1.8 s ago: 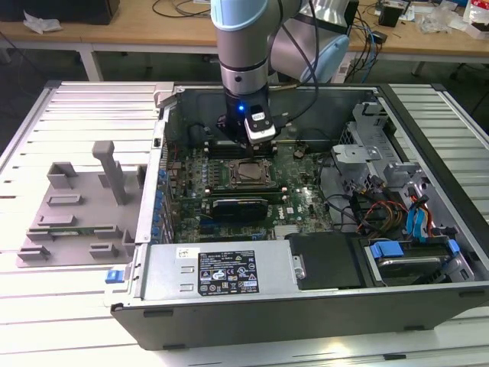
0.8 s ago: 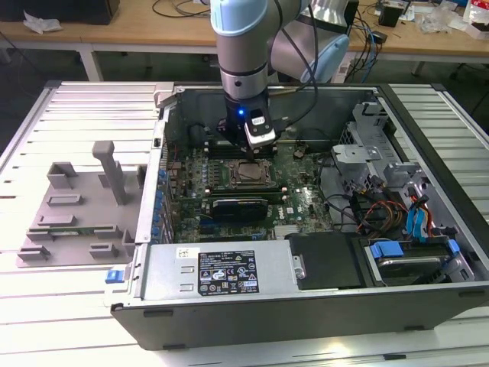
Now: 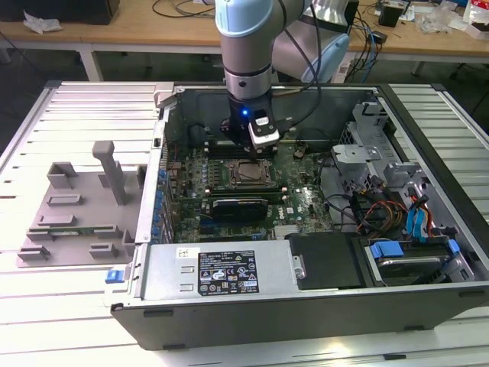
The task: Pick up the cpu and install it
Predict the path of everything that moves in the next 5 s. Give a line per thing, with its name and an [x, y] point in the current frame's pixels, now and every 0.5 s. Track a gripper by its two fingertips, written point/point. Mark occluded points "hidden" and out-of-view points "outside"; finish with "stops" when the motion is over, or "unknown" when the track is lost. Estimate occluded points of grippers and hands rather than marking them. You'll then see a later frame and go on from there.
gripper: [254, 159]/[254, 159] [255, 156]/[255, 156] [256, 152]/[255, 152] [257, 158]/[257, 158] [258, 163]/[258, 163] [258, 167]/[258, 167] [259, 168]/[258, 168] [258, 170]/[257, 170] [256, 171]/[256, 171] [252, 171]/[252, 171] [251, 171]/[250, 171]

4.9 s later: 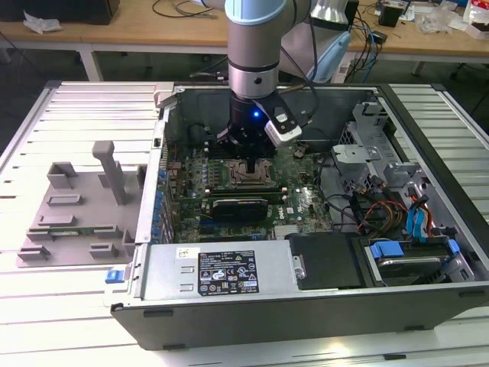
gripper: [251, 171]/[250, 171] [251, 167]/[251, 167] [251, 167]/[251, 167] [251, 167]/[251, 167] [251, 167]/[251, 167] [251, 162]/[251, 162] [252, 160]/[251, 160] [252, 165]/[252, 165] [253, 172]/[253, 172] [252, 175]/[252, 175] [248, 177]/[247, 177]

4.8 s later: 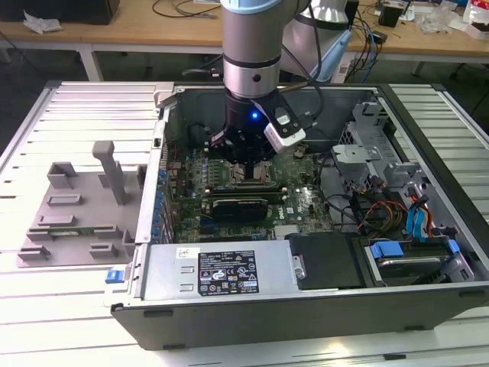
gripper: [249, 177]/[249, 177] [247, 177]/[247, 177] [247, 177]/[247, 177] [246, 177]/[246, 177] [243, 179]/[243, 179] [241, 179]/[241, 179] [238, 181]/[238, 181] [235, 182]/[234, 182] stops

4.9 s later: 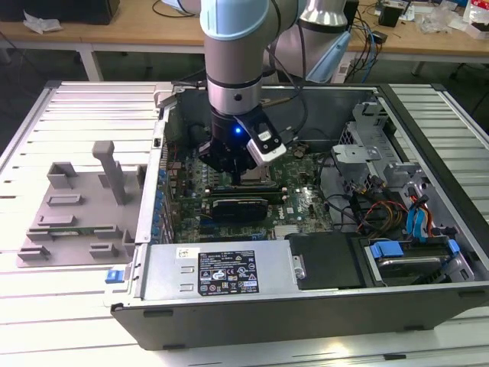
gripper: [237, 184]/[236, 184] [237, 183]/[236, 183] [237, 186]/[236, 186] [235, 184]/[235, 184] [233, 184]/[233, 184] [230, 185]/[229, 185] [229, 187]/[229, 187] [228, 184]/[228, 184] [229, 170]/[229, 170] [240, 167]/[240, 167] [247, 172]/[247, 172]

